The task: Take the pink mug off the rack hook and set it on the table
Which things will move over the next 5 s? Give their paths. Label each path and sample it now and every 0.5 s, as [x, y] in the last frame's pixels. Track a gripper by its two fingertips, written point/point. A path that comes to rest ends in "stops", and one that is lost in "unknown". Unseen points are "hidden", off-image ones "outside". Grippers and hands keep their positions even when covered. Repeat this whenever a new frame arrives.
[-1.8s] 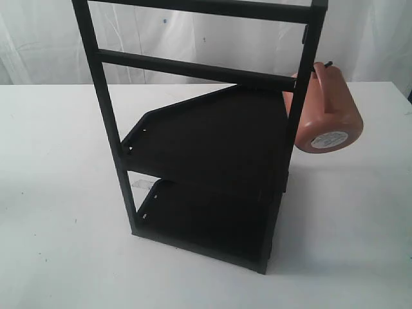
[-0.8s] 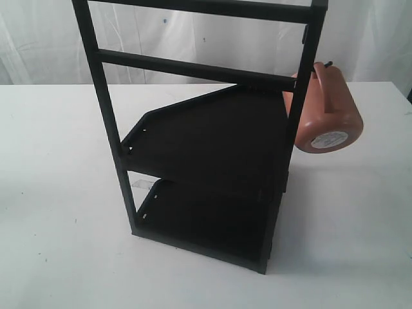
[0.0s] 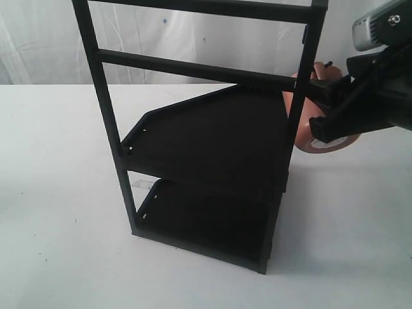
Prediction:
pink mug: [323, 109] [321, 108] [318, 104] [320, 96] [329, 97] [343, 92] [379, 63] [348, 121] [347, 124] [349, 125] [352, 130]
robot's right gripper: [304, 87]/[347, 64] [302, 90]/[340, 70] [318, 79]/[327, 74] [324, 69]/[333, 64] [332, 69]/[341, 64] [349, 65]/[359, 61] outside [349, 108]/[356, 107] [352, 108]/[359, 108] [353, 132]/[360, 131] [353, 144]/[360, 143]

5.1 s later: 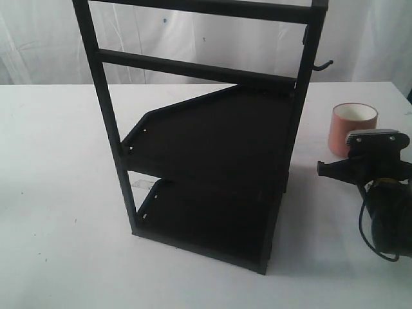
robot's right gripper: [353, 145]/[361, 144] [355, 150]/[363, 150] [346, 160]/[369, 160] [351, 156]/[375, 156] [362, 155]/[388, 156] [374, 150]/[401, 154] [396, 131]/outside outside outside outside outside

